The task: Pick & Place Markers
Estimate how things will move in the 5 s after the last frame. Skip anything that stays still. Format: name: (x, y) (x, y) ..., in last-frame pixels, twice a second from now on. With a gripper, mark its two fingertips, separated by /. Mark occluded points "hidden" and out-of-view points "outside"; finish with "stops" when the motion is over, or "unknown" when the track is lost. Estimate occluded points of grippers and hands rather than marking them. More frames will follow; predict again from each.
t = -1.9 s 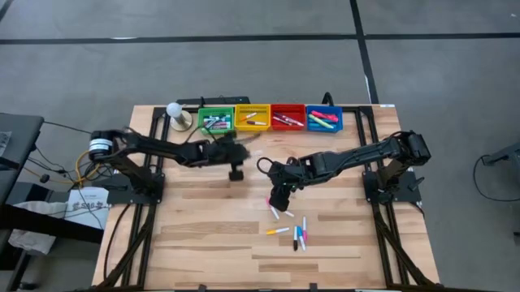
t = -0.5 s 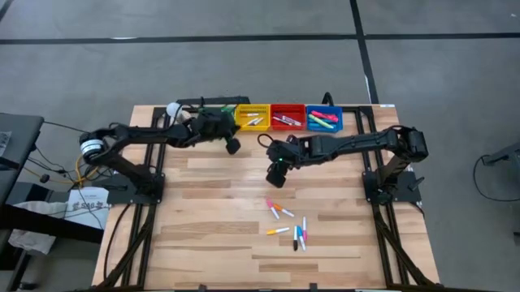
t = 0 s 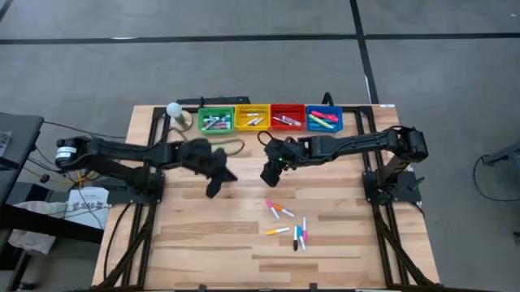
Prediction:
robot's left gripper: (237, 179)/(237, 179) (232, 203)/(232, 203) stops
robot's right gripper: (265, 166)/(269, 160) (274, 178)/(277, 172) (284, 202)/(288, 197) (297, 222)/(302, 218) (304, 226)/(311, 223) (301, 220)/(310, 218) (303, 219)/(310, 217) (302, 219)/(309, 217) (304, 220)/(311, 219) stops

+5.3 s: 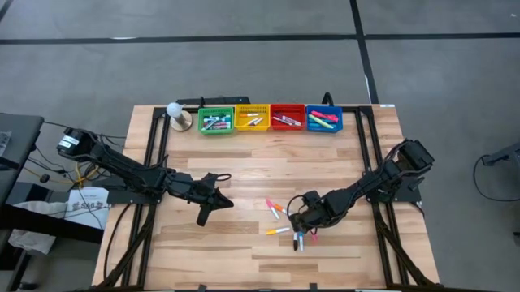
orange-capped marker: (284, 210) (284, 210) (284, 210) (284, 210) (284, 210) (284, 210) (284, 210) hidden hidden hidden (247, 177)
magenta-capped marker: (311, 230) (305, 231) (284, 228) (284, 226) stops
black-capped marker: (296, 238) (296, 238) (287, 238) stops
robot's left gripper: (234, 205)/(234, 206) (235, 203)/(235, 204) (235, 202)/(235, 203) (236, 199)/(236, 200) (237, 197)/(236, 197) (237, 197)/(236, 197) (237, 197)/(237, 198) (237, 198)/(237, 198) (238, 195)/(238, 196) (238, 191)/(238, 191) (239, 188)/(239, 189)
robot's right gripper: (308, 221)/(309, 221) (302, 220)/(303, 220) (279, 208)/(279, 208) (272, 198)/(272, 198) (279, 203)/(280, 203) (282, 209)/(286, 201) (282, 212)/(286, 202) (285, 208)/(288, 203) (284, 202)/(285, 200) (257, 190)/(258, 188) (245, 178)/(246, 176)

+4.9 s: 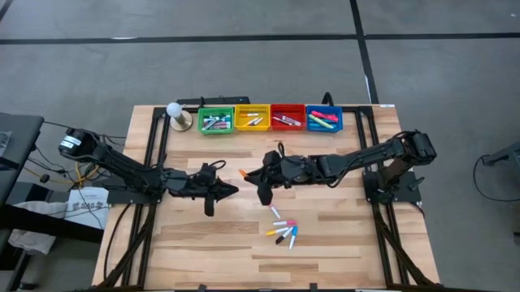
orange-capped marker: (247, 178) (245, 175) (243, 173) (242, 172) (242, 172) (242, 173) (242, 174) (242, 174) (242, 174) (243, 168) (243, 148)
robot's left gripper: (239, 190)/(239, 190) (239, 191)/(238, 194) (241, 178)/(240, 185) (251, 180)/(250, 188) (253, 176)/(252, 184) (253, 175)/(252, 181) (253, 178)/(253, 179) (253, 180)/(253, 182) (253, 180)/(253, 182) (253, 180)/(253, 182) (253, 152)/(253, 153)
robot's right gripper: (245, 179)/(246, 177) (243, 177)/(244, 175) (241, 175)/(242, 173) (241, 173)/(242, 171) (241, 176)/(242, 174) (241, 176)/(242, 174) (241, 176)/(242, 174) (241, 181)/(242, 177) (242, 182)/(245, 169) (259, 163)/(263, 150) (278, 157)/(283, 145)

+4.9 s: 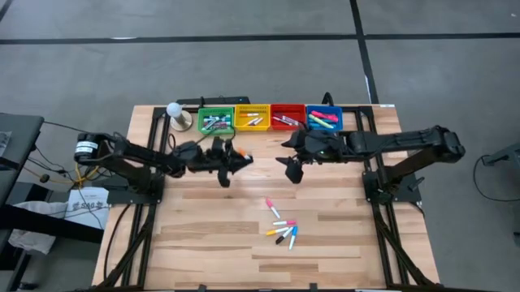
orange-capped marker: (244, 154) (242, 126) (243, 103) (245, 105) hidden hidden (249, 120) stops
robot's left gripper: (254, 159)/(254, 161) (246, 126)/(246, 127) (251, 105)/(252, 106) (247, 110)/(248, 111) (246, 110)/(248, 112) (245, 114)/(248, 117) (241, 119)/(243, 123) (239, 163)/(240, 166) (235, 199)/(235, 201) (218, 239)/(218, 239) (224, 226)/(223, 231)
robot's right gripper: (276, 159)/(281, 147) (282, 140)/(289, 129) (287, 124)/(294, 113) (282, 132)/(289, 121) (275, 147)/(281, 137) (269, 143)/(275, 133) (268, 143)/(275, 133) (262, 174)/(266, 163) (266, 205)/(272, 196) (265, 221)/(271, 215) (253, 224)/(257, 217)

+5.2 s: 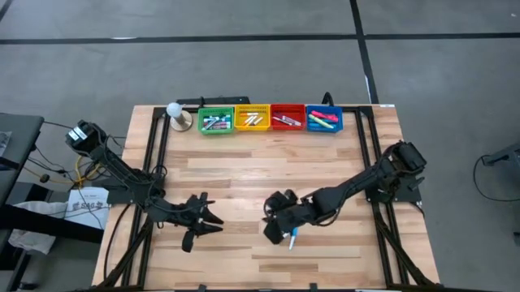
light pink-capped marker: hidden (273, 208) hidden hidden hidden hidden (247, 191) (242, 184) (241, 180) (240, 177) (240, 175)
robot's left gripper: (225, 224)/(223, 230) (228, 214)/(228, 219) (229, 214)/(228, 219) (229, 214)/(228, 219) (229, 214)/(228, 219) (229, 214)/(228, 219) (234, 205)/(233, 207) (237, 196)/(237, 201) (240, 189)/(239, 195) (247, 187)/(248, 192) (249, 182)/(249, 187)
robot's right gripper: (262, 219)/(265, 213) (270, 210)/(275, 204) (267, 207)/(274, 200) (271, 205)/(277, 200) (274, 203)/(275, 202) (262, 200)/(263, 199) (240, 189)/(241, 188) (238, 183)/(239, 182) (238, 179)/(239, 178) (237, 175)/(238, 174) (237, 173)/(238, 172)

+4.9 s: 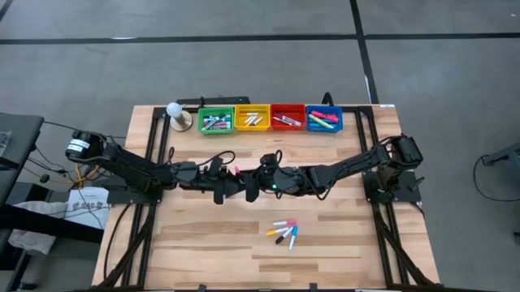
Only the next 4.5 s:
light pink-capped marker: (240, 175) (240, 174) (240, 174) (240, 174) (240, 163) (240, 149) (243, 129) (246, 109) (249, 113) (250, 114)
robot's left gripper: (249, 182)/(249, 187) (249, 184)/(249, 185) (249, 184)/(249, 185) (249, 185)/(249, 186) (249, 185)/(249, 186) (247, 152)/(248, 152) (248, 116)/(249, 117) (248, 113)/(249, 115) (246, 111)/(249, 114) (245, 117)/(250, 121)
robot's right gripper: (236, 174)/(238, 173) (236, 171)/(238, 170) (235, 178)/(237, 175) (234, 179)/(239, 173) (240, 168)/(246, 159) (278, 151)/(286, 142) (292, 149)/(299, 139) (289, 159)/(297, 149) stops

